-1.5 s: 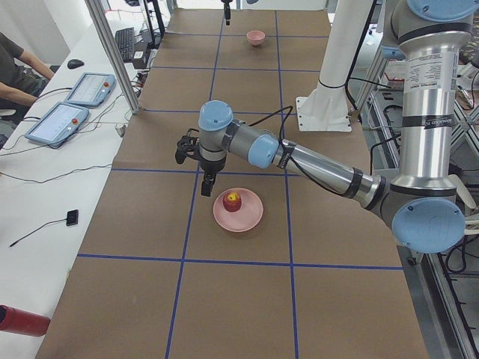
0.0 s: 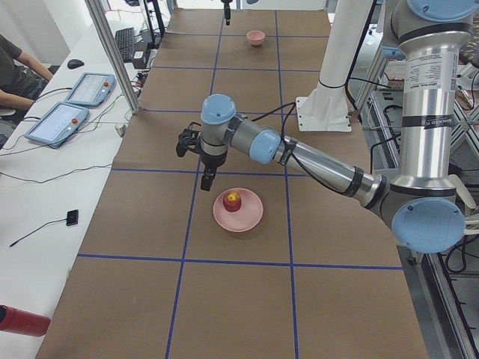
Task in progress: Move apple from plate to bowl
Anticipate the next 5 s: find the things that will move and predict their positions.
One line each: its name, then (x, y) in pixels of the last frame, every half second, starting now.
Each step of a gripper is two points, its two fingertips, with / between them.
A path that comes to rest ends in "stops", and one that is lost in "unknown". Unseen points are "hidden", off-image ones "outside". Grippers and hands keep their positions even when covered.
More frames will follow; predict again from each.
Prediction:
small pink bowl: (255, 37) (255, 37) (255, 37) (255, 37) (255, 37) (255, 38) (256, 38) (257, 38) (256, 39) (243, 44) (227, 61)
robot's right gripper: (228, 28)/(227, 21) (228, 28)/(226, 21) (229, 28)/(227, 21) (239, 29)/(237, 23) (250, 32)/(248, 26) (255, 35)/(252, 30) (256, 37)/(254, 32) (257, 39)/(256, 36) (256, 38)/(256, 38) (243, 41)/(243, 41) (230, 63)/(230, 63)

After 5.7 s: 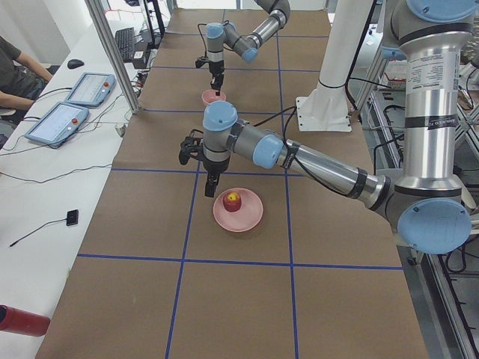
robot's left gripper: (210, 196)/(216, 174) (210, 199)/(216, 177) (210, 198)/(215, 176) (213, 197)/(217, 175) (220, 194)/(224, 175) (225, 194)/(232, 178) (230, 197)/(239, 182) (230, 202)/(238, 186) (227, 206)/(236, 191) (225, 208)/(234, 193) (226, 210)/(234, 195)
robot's right gripper: (218, 98)/(218, 98) (217, 100)/(218, 100) (218, 102)/(219, 101) (217, 100)/(220, 95) (223, 59)/(228, 54) (230, 50)/(233, 45) stops

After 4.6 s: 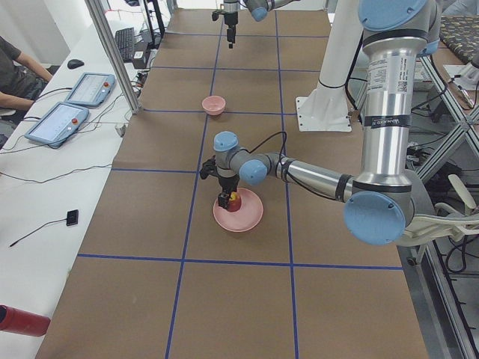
red-yellow apple: (232, 201) (232, 201) (232, 201) (231, 183) (229, 146) (221, 106) (213, 92) (211, 94) (213, 97) (214, 100) (213, 103)
robot's left gripper: (226, 209)/(234, 193) (226, 210)/(234, 195) (227, 210)/(235, 195) (228, 202)/(235, 189) (225, 158)/(230, 145) (221, 110)/(223, 99) (210, 97)/(211, 88) (210, 102)/(212, 94) (212, 104)/(214, 96) stops
robot's right gripper: (231, 51)/(233, 46) (231, 51)/(233, 46) (231, 51)/(234, 46) (231, 50)/(233, 45) (232, 44)/(234, 40) (236, 38)/(237, 33) stops

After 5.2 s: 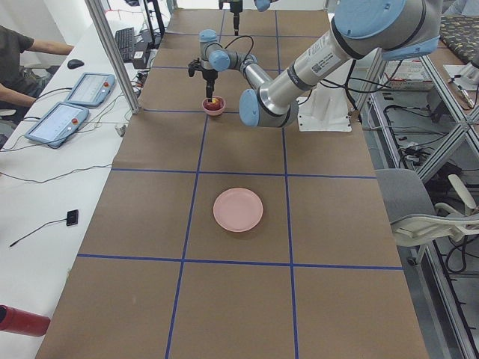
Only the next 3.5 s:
robot's left gripper: (211, 104)/(213, 94) (216, 114)/(220, 102) (208, 151)/(218, 138) (201, 193)/(214, 177) (203, 208)/(216, 191) (202, 215)/(213, 195) stops
robot's right gripper: (237, 38)/(237, 33) (236, 35)/(236, 30) (235, 30)/(235, 25) (237, 27)/(236, 22) (237, 26)/(236, 21) (237, 24)/(236, 19) (236, 20)/(235, 15) (237, 20)/(235, 14)

